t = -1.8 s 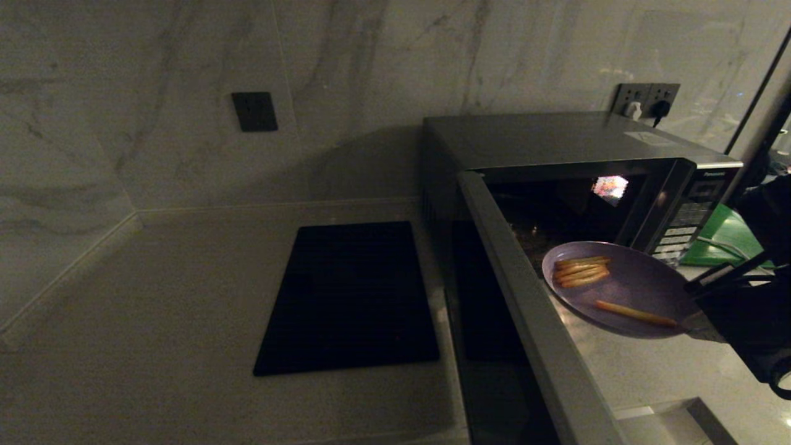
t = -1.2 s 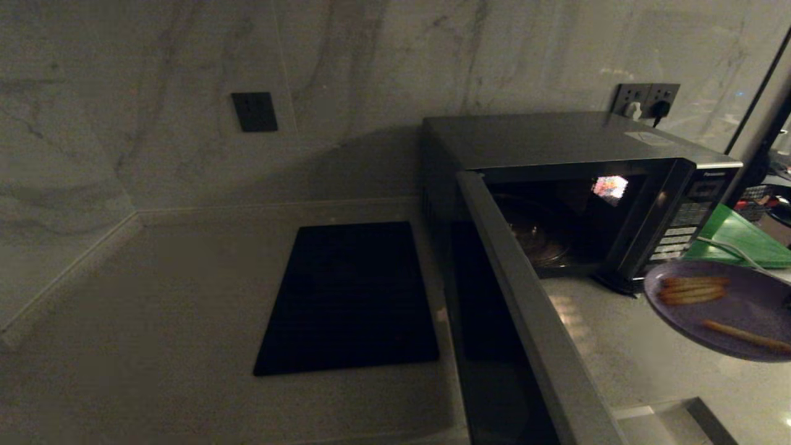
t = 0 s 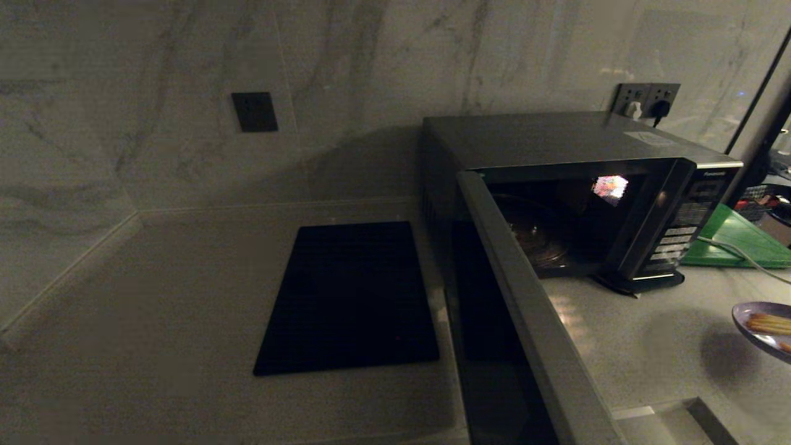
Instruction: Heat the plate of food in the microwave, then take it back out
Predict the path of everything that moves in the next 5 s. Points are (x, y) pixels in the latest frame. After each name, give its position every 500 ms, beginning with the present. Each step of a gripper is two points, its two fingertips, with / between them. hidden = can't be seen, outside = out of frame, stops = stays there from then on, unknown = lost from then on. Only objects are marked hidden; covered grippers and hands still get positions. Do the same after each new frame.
robot's right gripper: outside outside outside outside outside outside outside (715, 157)/(715, 157) (605, 143)/(606, 143) (540, 193)/(542, 193) (519, 251)/(521, 250)

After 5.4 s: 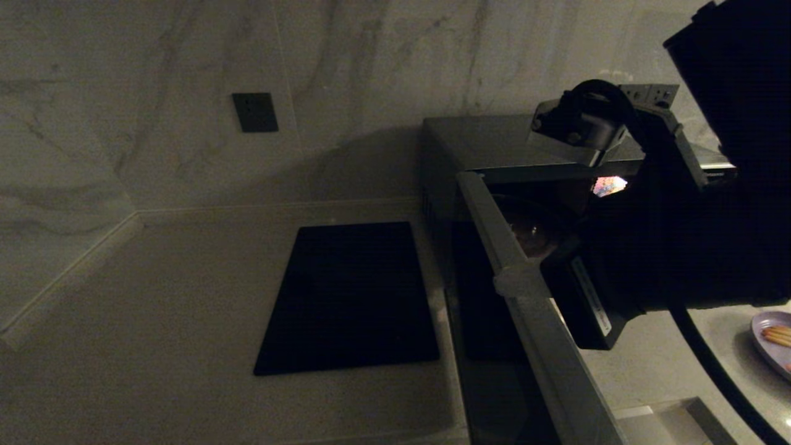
black and silver microwave door: (517, 340) (542, 339) (565, 318) (589, 295) (606, 272) (602, 259) (590, 245) (581, 238) (577, 233) stops
robot's right gripper: (507, 285)/(508, 284) (512, 289)/(514, 288) (565, 258)/(567, 258) (609, 235)/(611, 235) (661, 231)/(663, 232) (682, 223)/(684, 224) (659, 204)/(661, 205) (657, 203)/(658, 204) (666, 188)/(668, 189) (648, 187)/(649, 188) (636, 187)/(637, 188)

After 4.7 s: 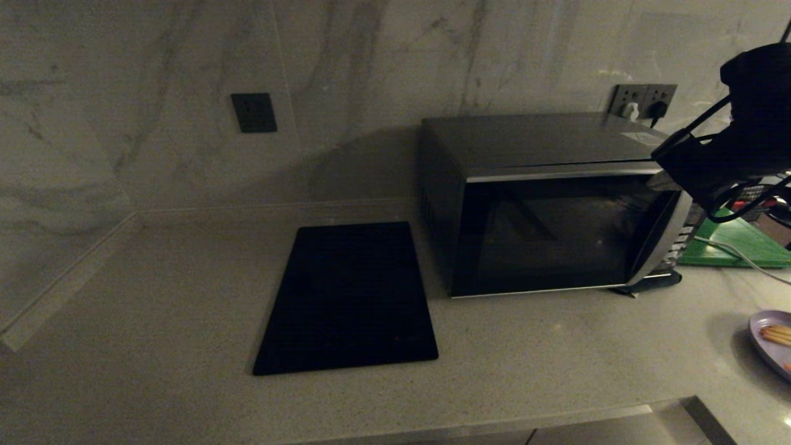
robot's right gripper: (644, 186)/(645, 187) (634, 190)/(635, 191) (667, 195)/(668, 196) outside outside outside outside outside outside outside outside

